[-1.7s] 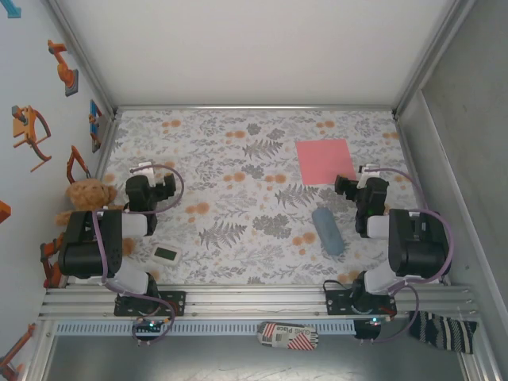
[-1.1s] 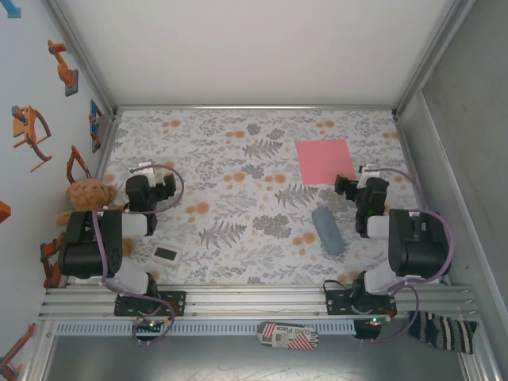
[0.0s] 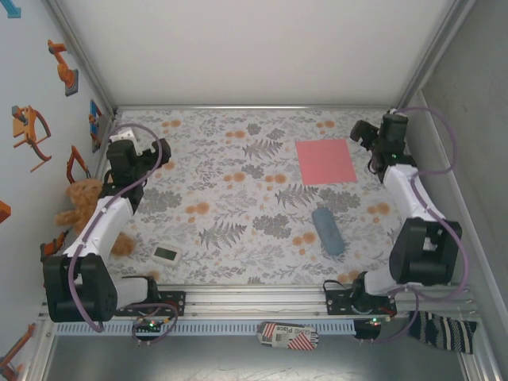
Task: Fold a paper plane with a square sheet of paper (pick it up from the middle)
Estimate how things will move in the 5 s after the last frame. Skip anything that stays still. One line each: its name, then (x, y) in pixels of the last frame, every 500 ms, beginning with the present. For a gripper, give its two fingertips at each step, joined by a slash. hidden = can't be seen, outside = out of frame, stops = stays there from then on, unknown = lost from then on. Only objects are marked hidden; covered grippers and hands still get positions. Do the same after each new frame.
pink square paper sheet: (325, 161) (325, 161) (325, 161) (312, 168) (289, 181) (267, 193) (262, 193) (256, 194) stops
robot's left gripper: (136, 152)/(162, 144) (179, 159)/(195, 146) (199, 164)/(214, 150) (204, 166)/(219, 152) (207, 172)/(222, 157) (217, 190)/(235, 177) (224, 188)/(242, 176) (224, 188)/(242, 176) (231, 185)/(247, 175) stops
robot's right gripper: (361, 128)/(386, 142) (331, 139)/(348, 156) (326, 144)/(341, 160) (313, 150)/(329, 165) (274, 175)/(289, 192) (274, 169)/(288, 178) (273, 181)/(287, 189) (265, 182)/(278, 191) (277, 182)/(286, 188) (276, 189)/(284, 194) (273, 189)/(282, 193)

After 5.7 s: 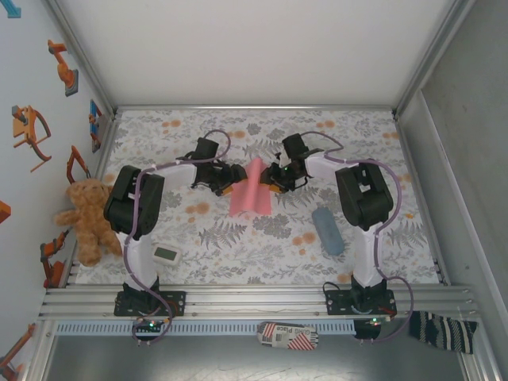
pink square paper sheet: (251, 188) (250, 187) (249, 186) (247, 185) (239, 183) (237, 157) (237, 140) (237, 139) (240, 147) (242, 150) (246, 154)
robot's left gripper: (233, 188)/(246, 180) (235, 187)/(251, 175) (235, 188)/(251, 179) (233, 189)/(246, 183) (233, 182)/(239, 179) (234, 147)/(238, 143) (239, 136)/(241, 132) (239, 138)/(240, 133) (237, 146)/(239, 142) (236, 151)/(239, 146) (233, 156)/(240, 145)
robot's right gripper: (260, 184)/(269, 189) (258, 183)/(266, 188) (255, 182)/(262, 187) (257, 184)/(264, 188) (267, 166)/(276, 174) (263, 139)/(272, 153) (248, 132)/(252, 148) (247, 128)/(248, 143) (252, 132)/(252, 141) (254, 142)/(255, 144) (256, 149)/(256, 149)

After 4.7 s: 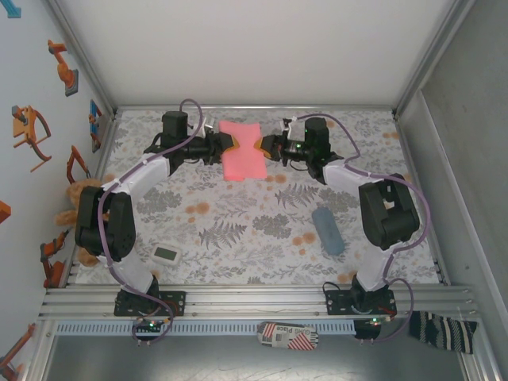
pink square paper sheet: (243, 151) (248, 156) (265, 159) (254, 178) (252, 184) stops
robot's left gripper: (236, 151)/(239, 147) (226, 162)/(237, 148) (208, 173)/(225, 159) (216, 182)/(232, 166) (232, 187)/(247, 175) (234, 189)/(247, 180) (237, 189)/(248, 183) (236, 190)/(246, 185) stops
robot's right gripper: (255, 145)/(255, 146) (264, 149)/(264, 149) (269, 146)/(269, 146) (249, 167)/(249, 167) (254, 175)/(255, 175) (253, 175)/(254, 175) (254, 177)/(254, 177) (264, 166)/(277, 173) (269, 176)/(282, 181) stops

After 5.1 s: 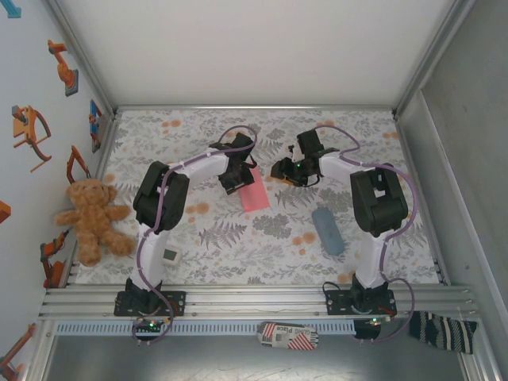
robot's left gripper: (236, 193)/(248, 188) (236, 193)/(248, 188) (236, 193)/(248, 188) (236, 193)/(249, 188) (236, 193)/(249, 188) (236, 193)/(249, 188) (236, 193)/(249, 188) (236, 192)/(250, 187) (226, 189)/(245, 180) (244, 171)/(255, 166) (255, 185)/(261, 182)
robot's right gripper: (272, 176)/(283, 180) (272, 176)/(283, 180) (272, 176)/(282, 181) (272, 176)/(281, 181) (270, 176)/(273, 178) (262, 183)/(263, 183) (259, 188)/(259, 188) stops

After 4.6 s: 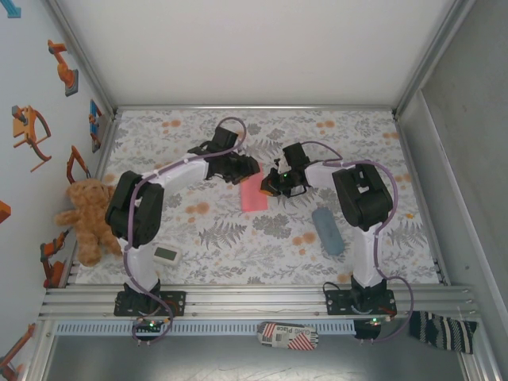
robot's left gripper: (249, 176)/(258, 172) (255, 186)/(261, 183) (253, 192)/(258, 189) (246, 193)/(251, 191) (230, 186)/(235, 184) (252, 186)/(257, 183) (245, 187)/(249, 185) (235, 178)/(239, 176) (247, 184)/(251, 182) (228, 173)/(233, 172) (249, 175)/(253, 173)

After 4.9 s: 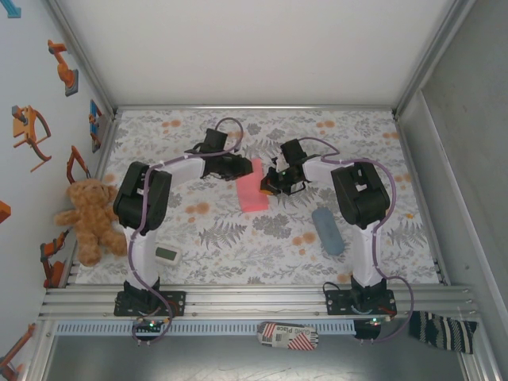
robot's left gripper: (249, 173)/(253, 172) (236, 169)/(240, 167) (233, 161)/(237, 159) (242, 169)/(246, 167) (224, 161)/(228, 159) (248, 182)/(251, 180) (249, 193)/(252, 192) (235, 202)/(238, 201) (249, 194)/(252, 193) (246, 208)/(248, 207) (235, 213)/(238, 212)

